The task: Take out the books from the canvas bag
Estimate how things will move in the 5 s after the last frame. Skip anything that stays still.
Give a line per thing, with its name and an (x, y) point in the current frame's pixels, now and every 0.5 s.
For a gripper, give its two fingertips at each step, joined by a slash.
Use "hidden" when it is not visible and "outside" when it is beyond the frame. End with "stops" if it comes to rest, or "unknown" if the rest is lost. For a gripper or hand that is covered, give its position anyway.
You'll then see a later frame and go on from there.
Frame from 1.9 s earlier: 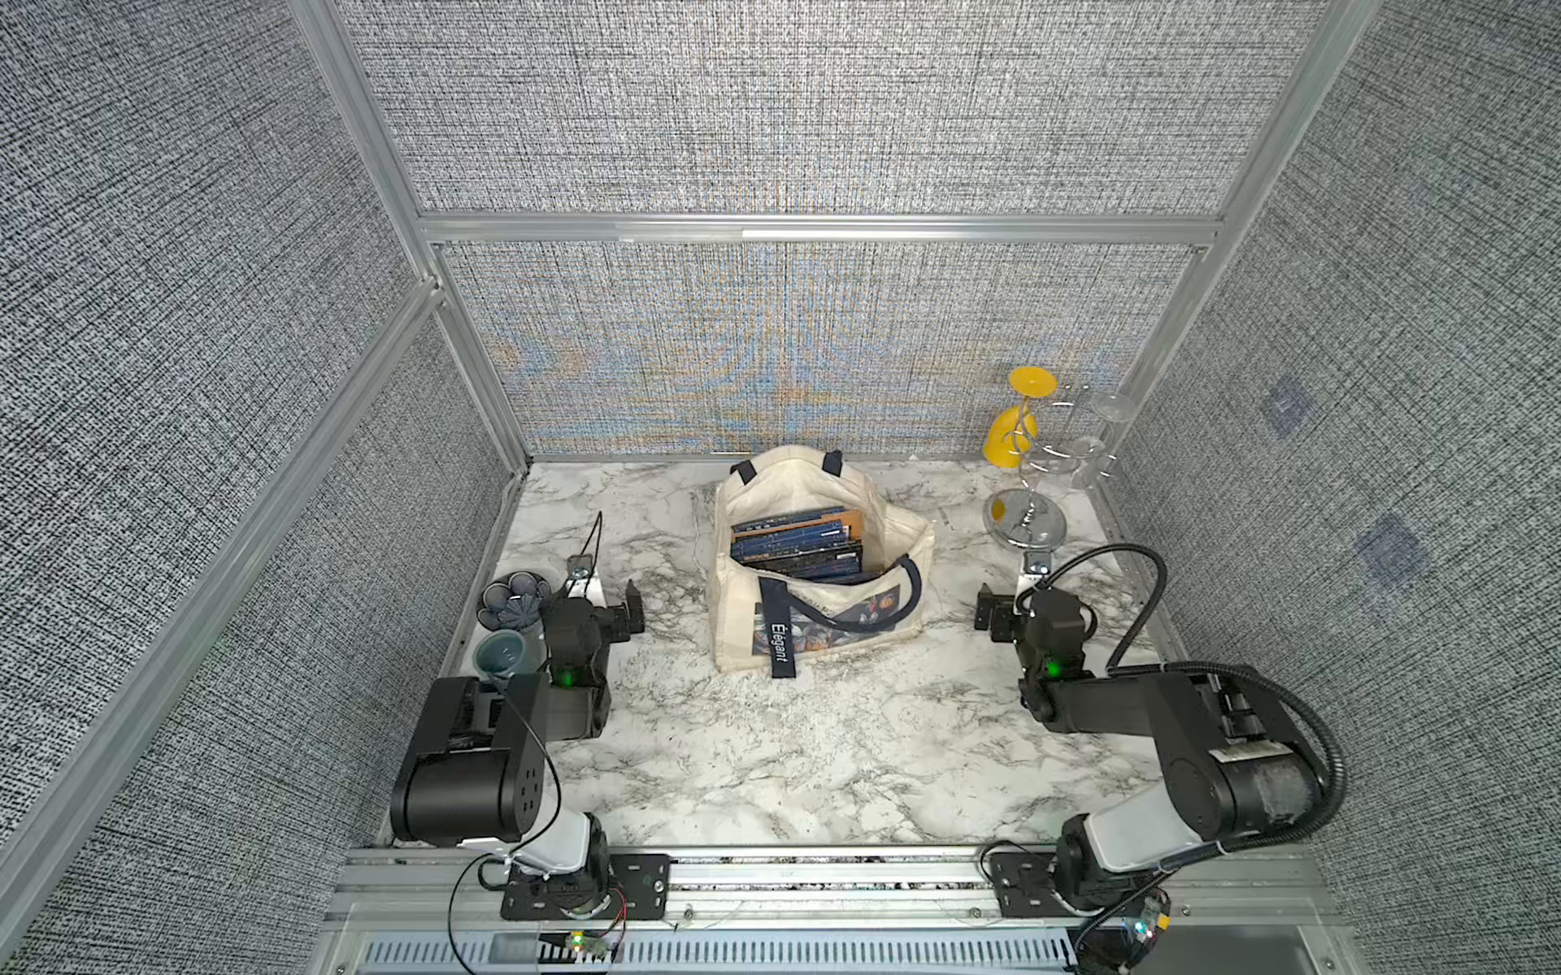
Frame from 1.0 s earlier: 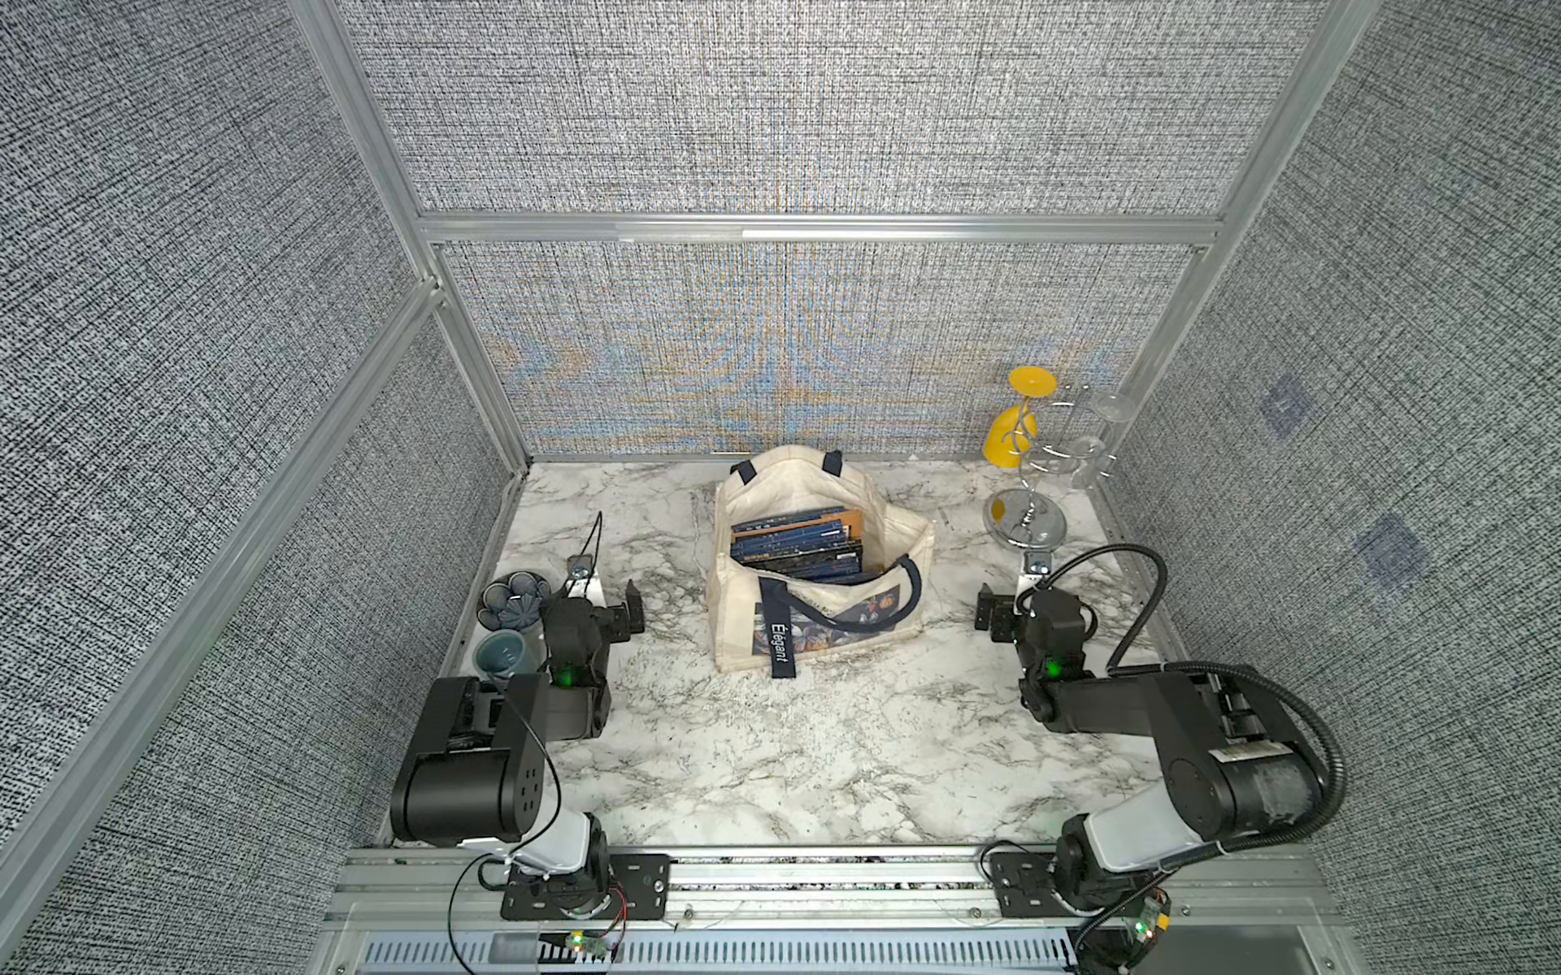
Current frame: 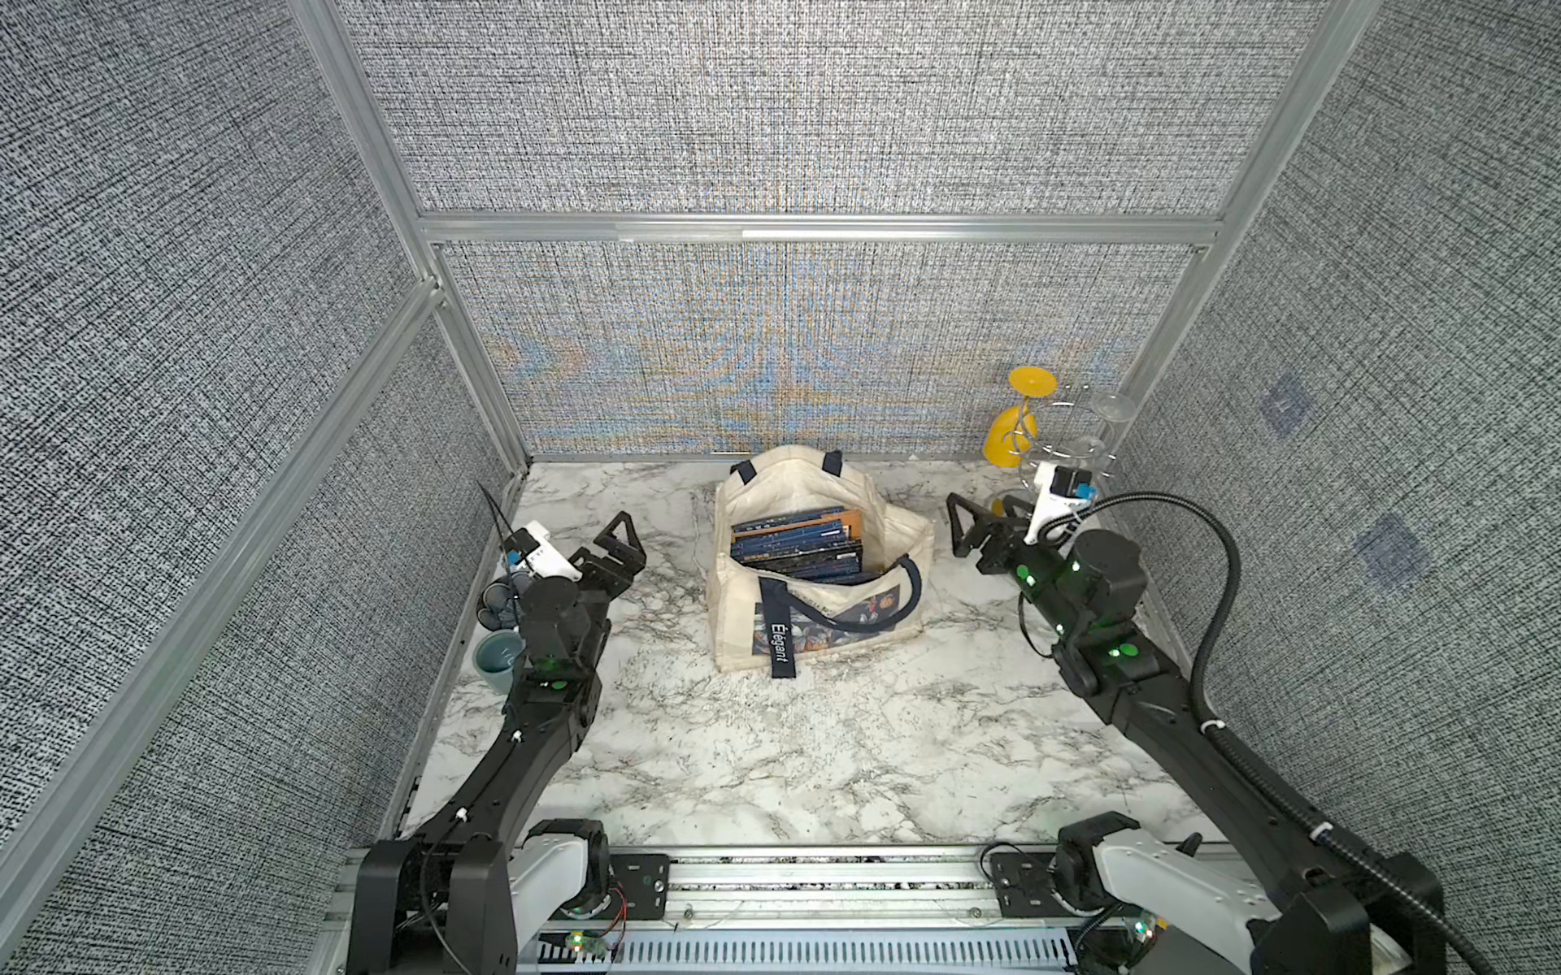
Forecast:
cream canvas tote bag: (817, 563) (817, 563) (817, 563) (816, 563) (809, 546) (801, 531) (803, 561) (790, 561) stops
robot's left gripper: (587, 547)/(625, 515) (640, 507)/(689, 479) (691, 530)/(750, 516) (691, 547)/(733, 540) (718, 537)/(721, 536) (716, 504)/(719, 504) (748, 572)/(751, 572) (744, 578)/(747, 578) (742, 582)/(745, 582) (740, 576)/(743, 577) (745, 590)/(748, 591)
robot's right gripper: (950, 496)/(1002, 498) (895, 462)/(943, 463) (851, 492)/(899, 484) (858, 507)/(883, 499) (858, 498)/(859, 498) (830, 450)/(831, 450) (842, 545)/(843, 545) (841, 545)/(842, 545) (845, 535)/(846, 535) (857, 546)/(893, 553) (816, 589)/(850, 599)

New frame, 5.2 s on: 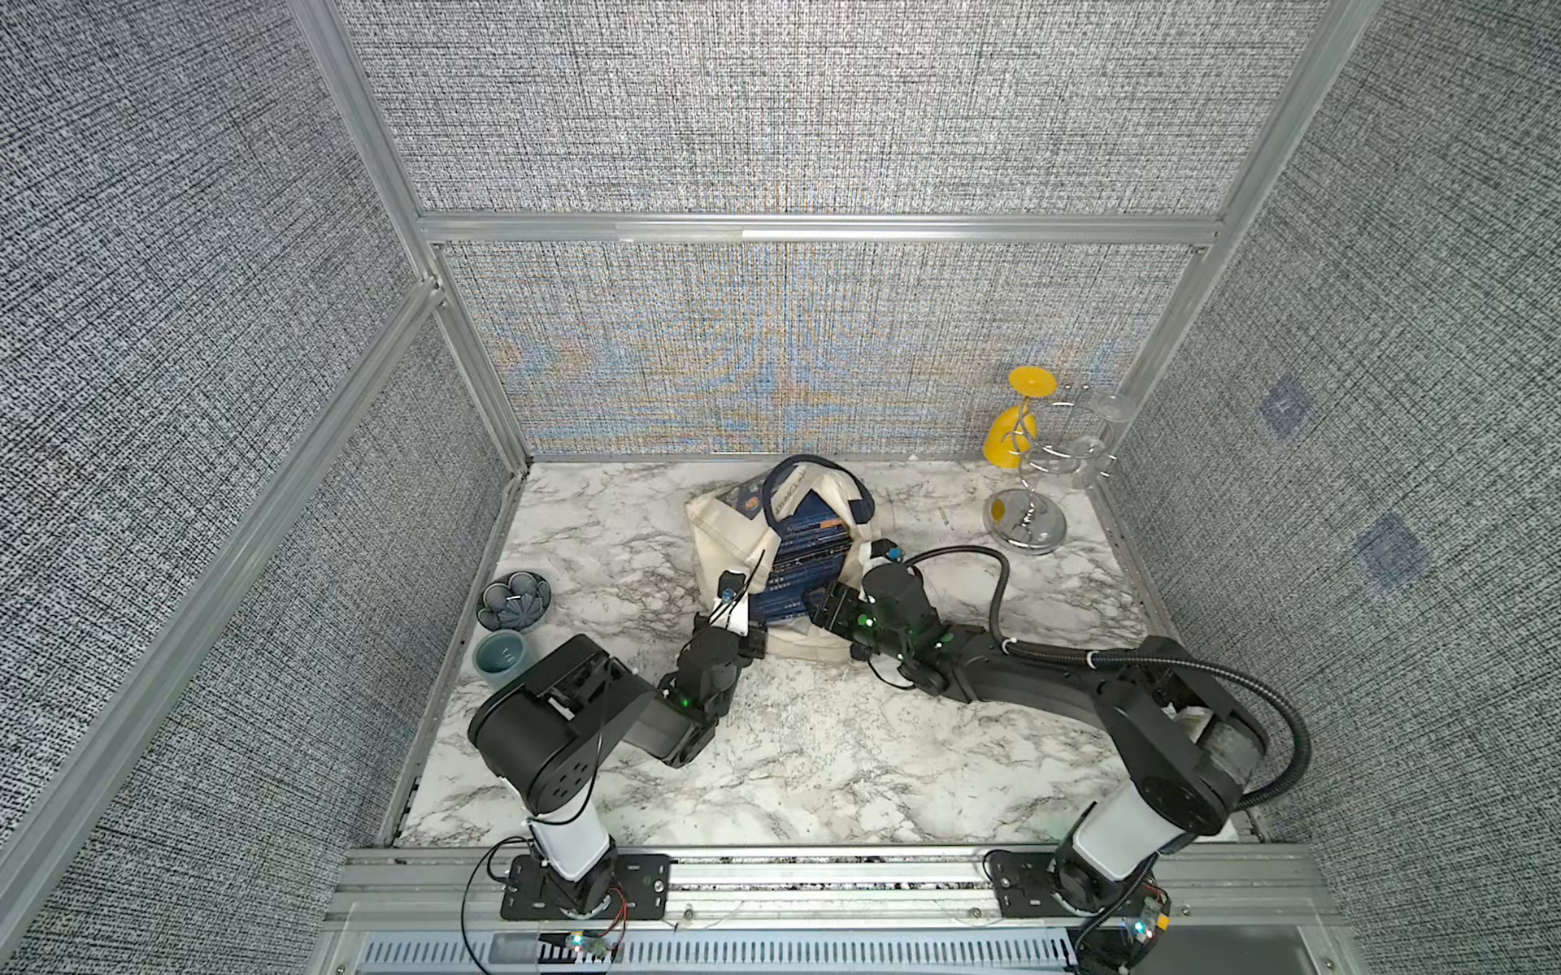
blue book with yellow label: (800, 590) (808, 583) (815, 578) (815, 578) (815, 578) (811, 575) (807, 574) (803, 579) (820, 572) (928, 580) (986, 612)
robot's left gripper: (748, 587)/(751, 588) (759, 584)/(762, 585) (768, 596)/(772, 597) (772, 604)/(775, 605) (777, 603)/(780, 604) (773, 603)/(777, 604) (764, 597)/(767, 598) (754, 593)/(757, 594) (748, 594)/(751, 594) (737, 598)/(741, 598) (735, 601)/(739, 601)
robot's right gripper: (801, 595)/(831, 608) (793, 593)/(828, 601) (797, 608)/(828, 619) (807, 611)/(827, 623) (811, 596)/(821, 602) (802, 580)/(812, 588) (801, 584)/(803, 586) (809, 584)/(811, 585) (835, 569)/(838, 570) (943, 589)/(946, 590) (992, 622)/(994, 624)

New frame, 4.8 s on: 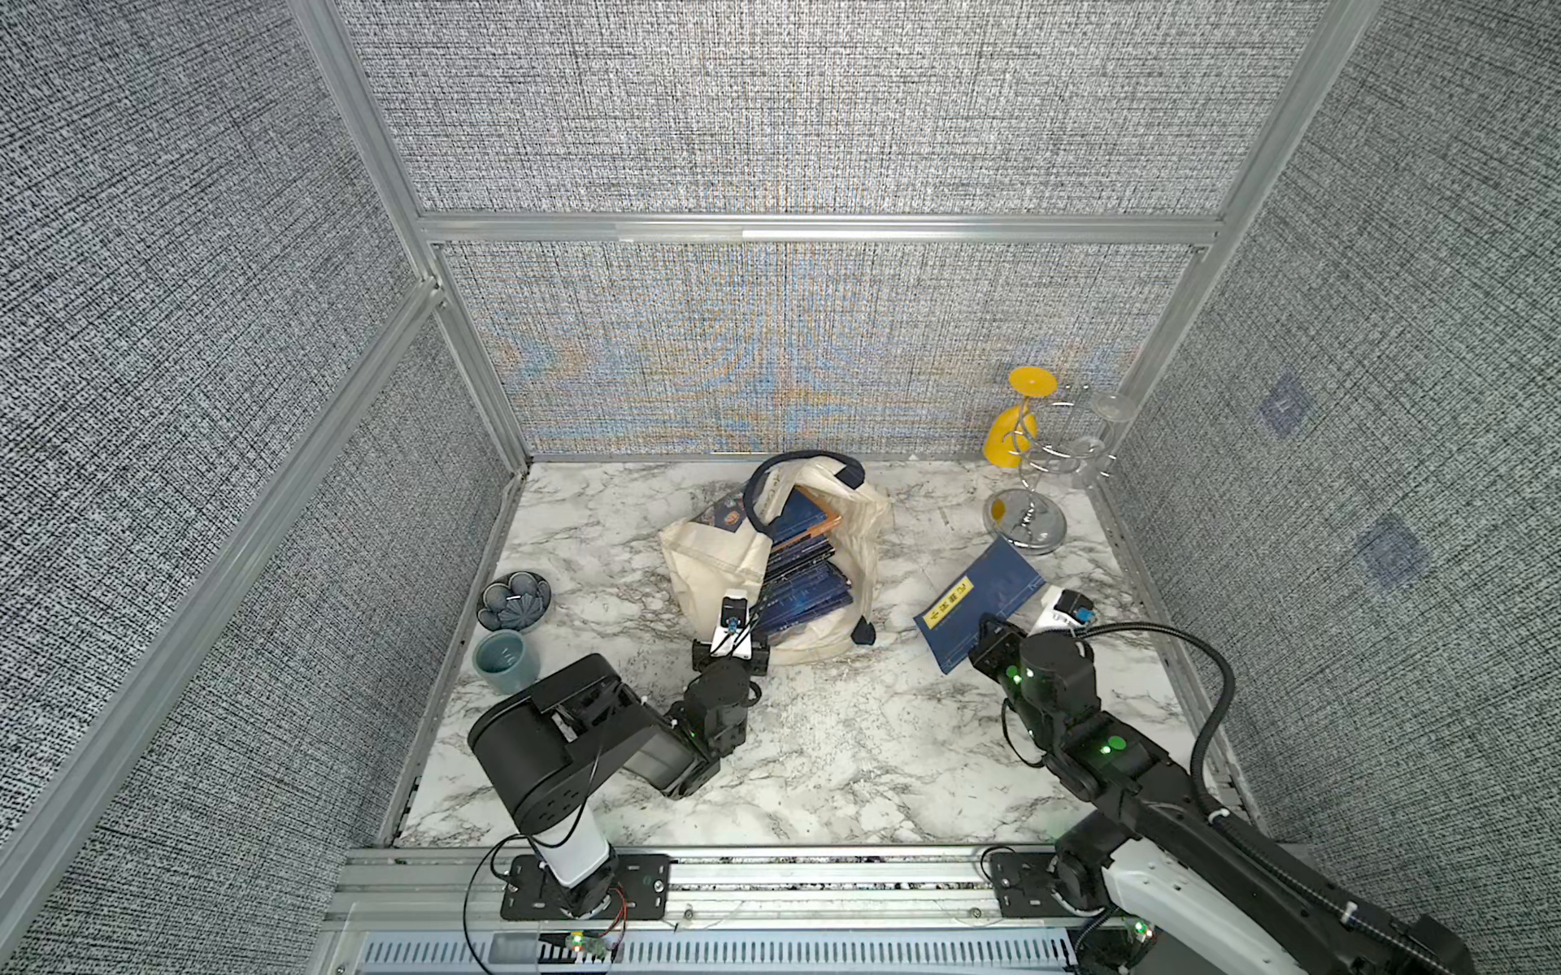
robot's right gripper: (982, 616)/(985, 618) (1002, 638)/(1004, 641) (995, 632)/(996, 635) (991, 606)/(998, 633) (969, 586)/(988, 625) (847, 583)/(873, 607) (805, 598)/(829, 618) (810, 610)/(825, 624) (817, 605)/(827, 615) (815, 594)/(821, 602) (822, 589)/(824, 591)

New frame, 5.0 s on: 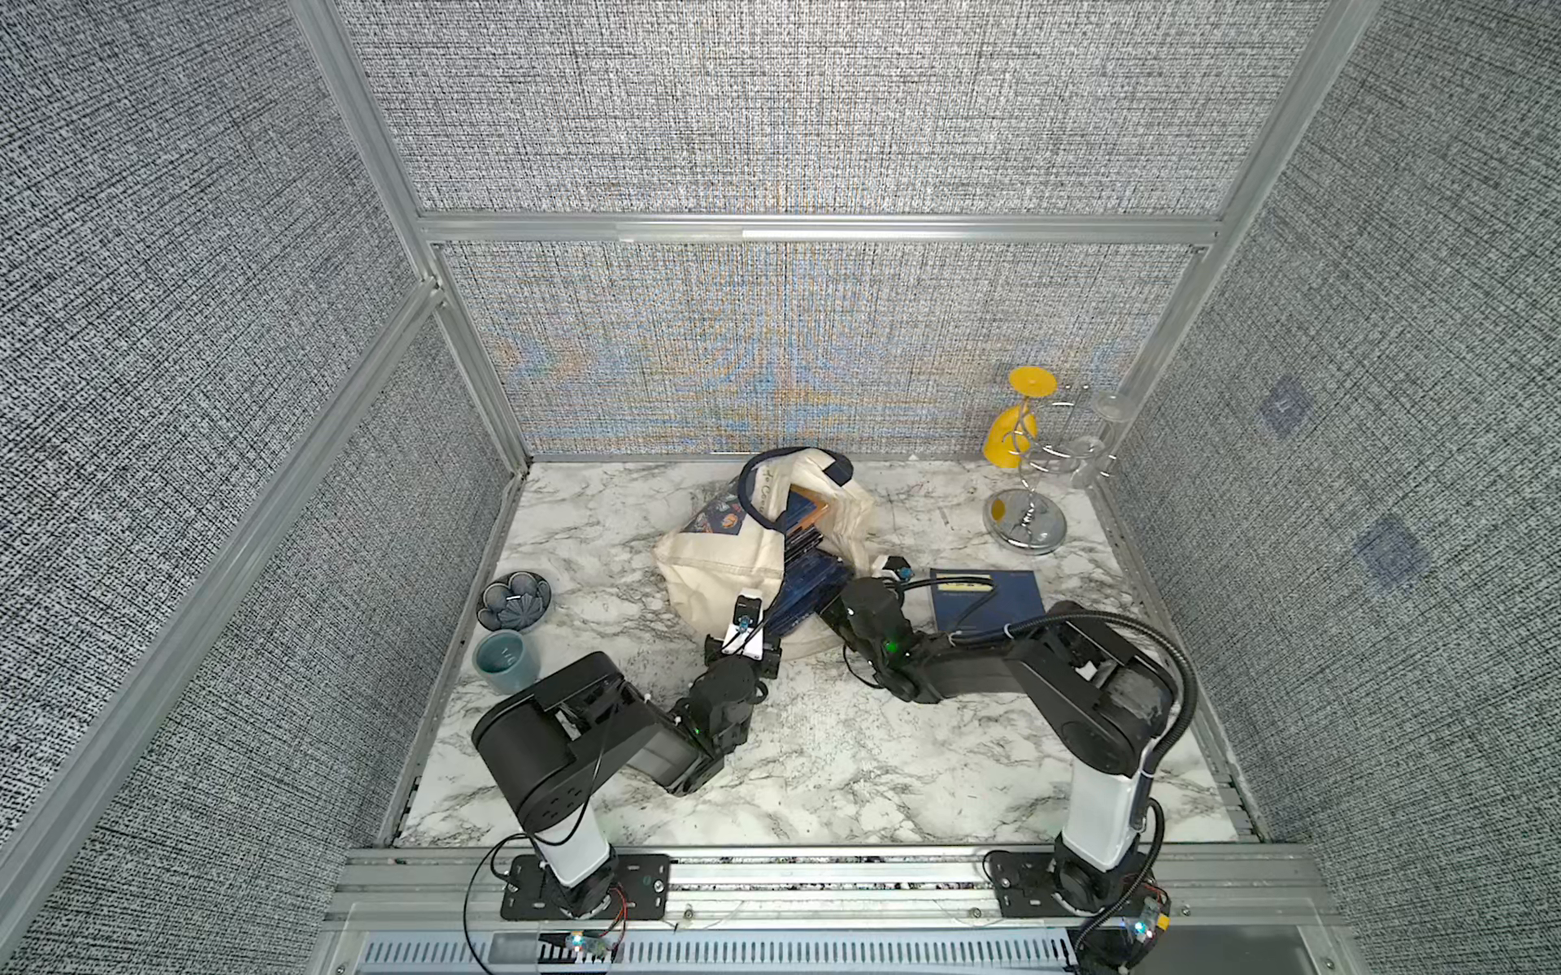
dark navy book with yellow label: (798, 587) (798, 589) (796, 590) (797, 598) (798, 612) (795, 617) (815, 592) (956, 573) (1000, 592) stops
robot's left gripper: (755, 602)/(759, 603) (754, 601)/(757, 602) (754, 604)/(757, 604) (741, 611)/(744, 611) (734, 609)/(737, 609) stops
robot's right gripper: (822, 589)/(824, 591) (811, 596)/(822, 606) (801, 610)/(805, 614) (811, 610)/(813, 612) (808, 610)/(811, 612) (797, 610)/(799, 611) (836, 598)/(838, 598) (961, 592)/(963, 593) (1002, 613)/(1003, 615) stops

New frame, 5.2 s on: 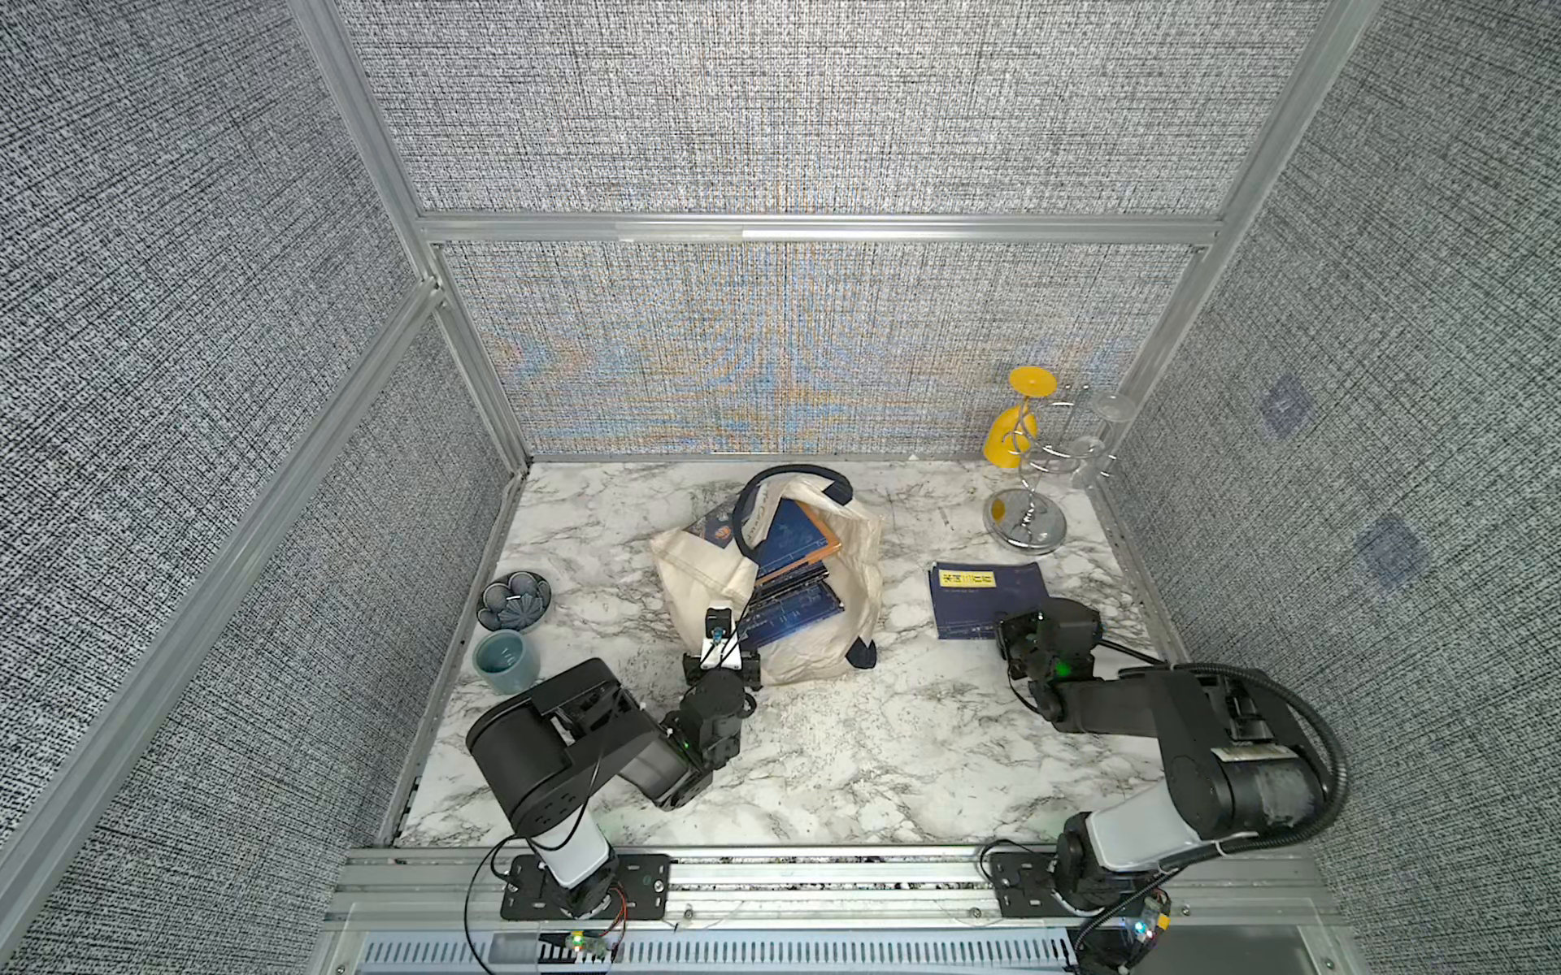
robot's right gripper: (997, 616)/(998, 619) (993, 612)/(998, 630) (1009, 612)/(1018, 642) (883, 586)/(905, 606) (793, 580)/(815, 598) (793, 580)/(821, 595) (763, 568)/(790, 586) (767, 555)/(788, 573) (789, 563)/(797, 570) (777, 567)/(794, 582) (777, 566)/(782, 570)

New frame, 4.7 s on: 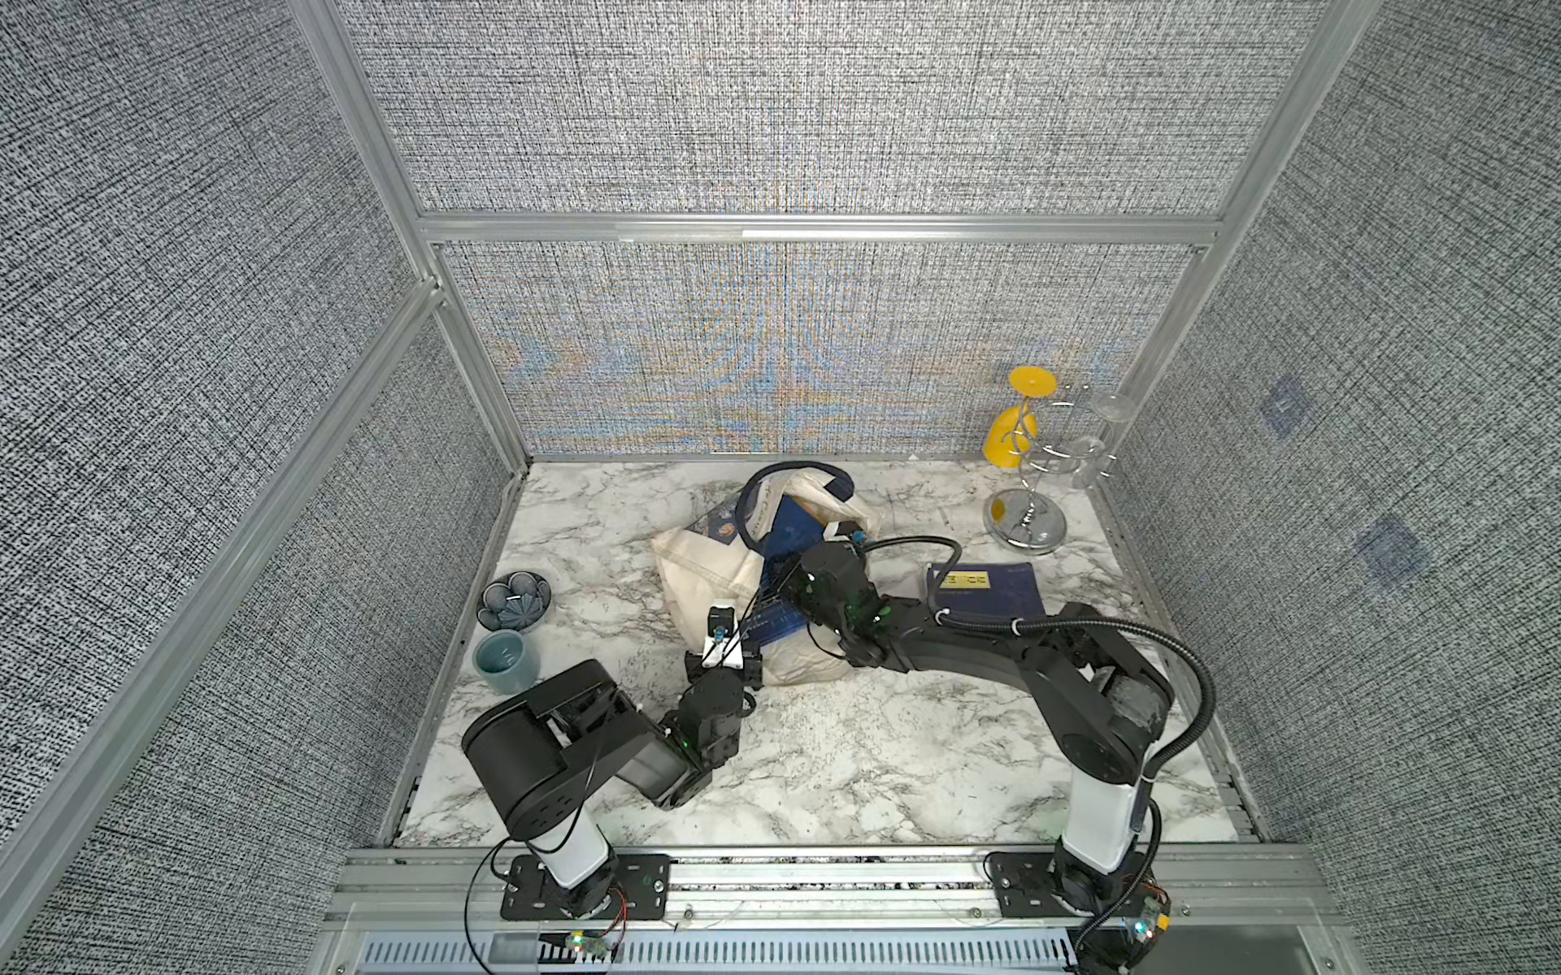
blue book with yellow label: (778, 546) (785, 553) (788, 560) (785, 565) (795, 565) (815, 562) (913, 555) (995, 590) (1014, 613) stops
robot's right gripper: (769, 561)/(786, 575) (788, 569)/(791, 572) (795, 578)/(803, 584) (788, 577)/(799, 585) (807, 578)/(809, 579) (832, 576)/(834, 577) (928, 574)/(930, 575) (1008, 607)/(1010, 610) (1015, 629)/(1016, 632) (1014, 599)/(1014, 602) (1008, 630)/(1008, 634)

